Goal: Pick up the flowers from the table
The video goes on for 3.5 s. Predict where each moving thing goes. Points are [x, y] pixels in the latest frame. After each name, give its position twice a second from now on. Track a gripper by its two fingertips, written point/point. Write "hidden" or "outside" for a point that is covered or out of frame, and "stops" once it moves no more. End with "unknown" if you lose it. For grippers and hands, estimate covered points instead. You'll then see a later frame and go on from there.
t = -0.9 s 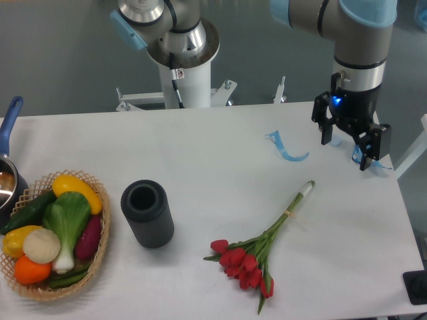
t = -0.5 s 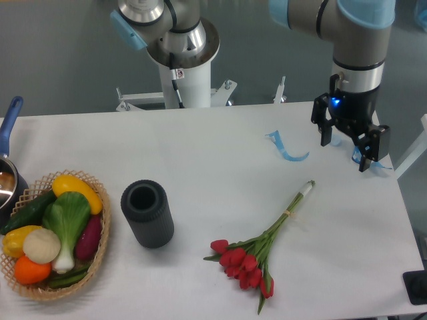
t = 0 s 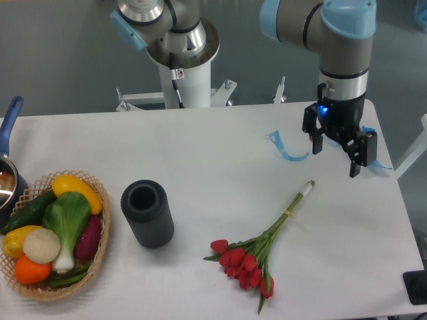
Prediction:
gripper: [353, 173]/[319, 153] [326, 186]/[292, 166] [307, 210]/[274, 190] [294, 226]/[264, 205] [293, 231]/[264, 210] [287, 231]/[266, 215] [281, 226]/[275, 221] [285, 221]/[281, 219]

